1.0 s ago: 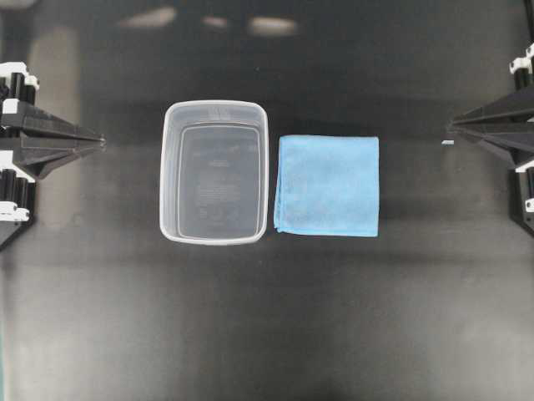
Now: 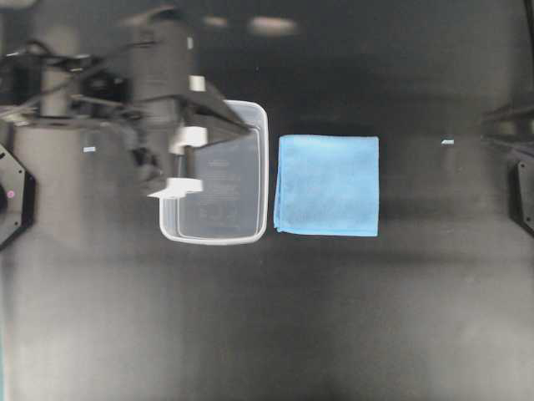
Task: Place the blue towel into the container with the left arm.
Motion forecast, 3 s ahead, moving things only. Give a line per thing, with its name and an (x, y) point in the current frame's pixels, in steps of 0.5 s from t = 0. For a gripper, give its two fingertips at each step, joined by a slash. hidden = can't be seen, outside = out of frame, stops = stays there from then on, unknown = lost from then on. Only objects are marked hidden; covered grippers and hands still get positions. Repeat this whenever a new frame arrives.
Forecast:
blue towel: (327, 185) (327, 185) (327, 185) (327, 185) (326, 187) (341, 167) (270, 128)
left gripper: (249, 128)/(249, 133) (297, 119)/(292, 150) (328, 118)/(320, 168) (331, 133)/(324, 186) (331, 167)/(329, 178) (341, 145)/(340, 153) (257, 100)/(256, 108)
right gripper: (482, 119)/(482, 138) (497, 102)/(498, 143) (505, 92)/(507, 147) (503, 93)/(505, 147) (502, 95)/(503, 148) (503, 94)/(505, 149) (505, 92)/(508, 147)

